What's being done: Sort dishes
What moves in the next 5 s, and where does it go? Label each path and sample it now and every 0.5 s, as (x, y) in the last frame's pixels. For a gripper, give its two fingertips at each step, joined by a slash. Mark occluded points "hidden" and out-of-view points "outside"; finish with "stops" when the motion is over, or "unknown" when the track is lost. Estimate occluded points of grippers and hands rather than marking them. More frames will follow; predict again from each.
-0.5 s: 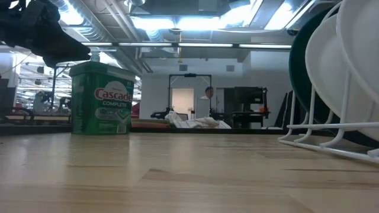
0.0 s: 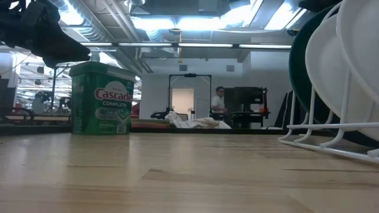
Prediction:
large white plate: (366, 41) (366, 41) (366, 41) (366, 41) (366, 41) (366, 41) (367, 40) (371, 36) stops
robot's left gripper: (91, 58)/(90, 53) (90, 61)/(90, 56) (89, 63)/(89, 59) (89, 64)/(89, 60) (89, 64)/(89, 60) (86, 70)/(86, 67) (82, 79)/(83, 75) (78, 86)/(79, 83) stops
robot's right gripper: outside/(298, 6) (313, 10)/(307, 21) (306, 26)/(302, 35) (299, 35)/(300, 42) (299, 47)/(302, 53) (303, 71)/(306, 75) (300, 79)/(302, 83) stops

